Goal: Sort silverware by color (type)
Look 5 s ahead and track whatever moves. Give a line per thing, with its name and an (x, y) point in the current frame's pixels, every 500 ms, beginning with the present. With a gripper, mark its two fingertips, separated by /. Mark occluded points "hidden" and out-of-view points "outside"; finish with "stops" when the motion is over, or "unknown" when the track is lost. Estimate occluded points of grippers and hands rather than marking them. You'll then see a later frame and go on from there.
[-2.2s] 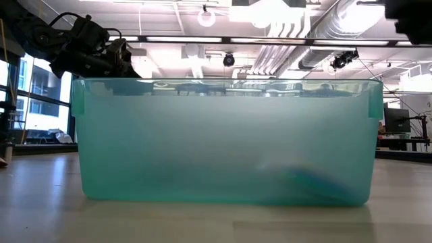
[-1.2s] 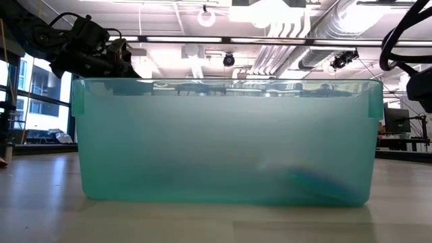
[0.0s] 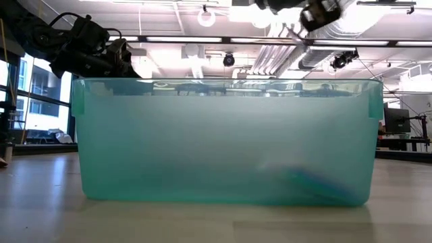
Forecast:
metal utensil: (309, 50) (279, 112) (241, 135) (203, 159) (180, 173) stops
robot's left gripper: (153, 80)/(153, 80) (153, 80)/(153, 80) (152, 83)/(152, 83) (152, 83)/(152, 83) (152, 83)/(152, 83) (130, 108)/(130, 108) (77, 96)/(78, 96) outside outside (15, 149)/(15, 148) (127, 102)/(127, 102)
robot's right gripper: (278, 12)/(278, 12) (244, 65)/(244, 65) (238, 86)/(238, 87) (230, 67)/(231, 75) (222, 89)/(222, 89) (263, 89)/(263, 89) (284, 91)/(284, 91) (286, 89)/(286, 89) (286, 89)/(286, 89) (285, 88)/(285, 88) (279, 84)/(279, 84)

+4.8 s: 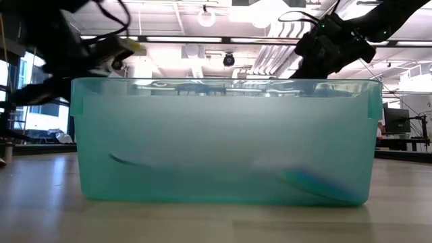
robot's left gripper: (102, 115)/(102, 115) (114, 94)/(114, 94) (7, 113)/(8, 113) outside outside (17, 147)/(17, 147) (129, 122)/(129, 122) (175, 111)/(175, 111) (211, 96)/(211, 96) (220, 112)/(220, 112) (224, 115)/(226, 115)

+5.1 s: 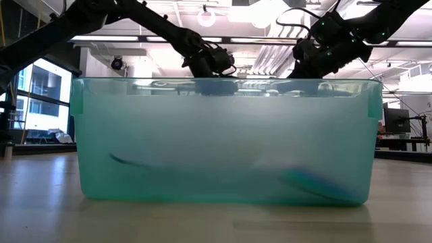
robot's left gripper: (225, 115)/(226, 114) (242, 87)/(242, 87) (208, 76)/(208, 76) (158, 64)/(158, 64) (134, 65)/(134, 65) (119, 63)/(119, 63) (120, 70)/(120, 70) (120, 75)/(120, 75) stops
robot's right gripper: (278, 90)/(278, 90) (272, 76)/(272, 76) (271, 72)/(271, 72) (300, 69)/(300, 69) (320, 71)/(320, 71) (326, 75)/(326, 75) (325, 83)/(325, 83) stops

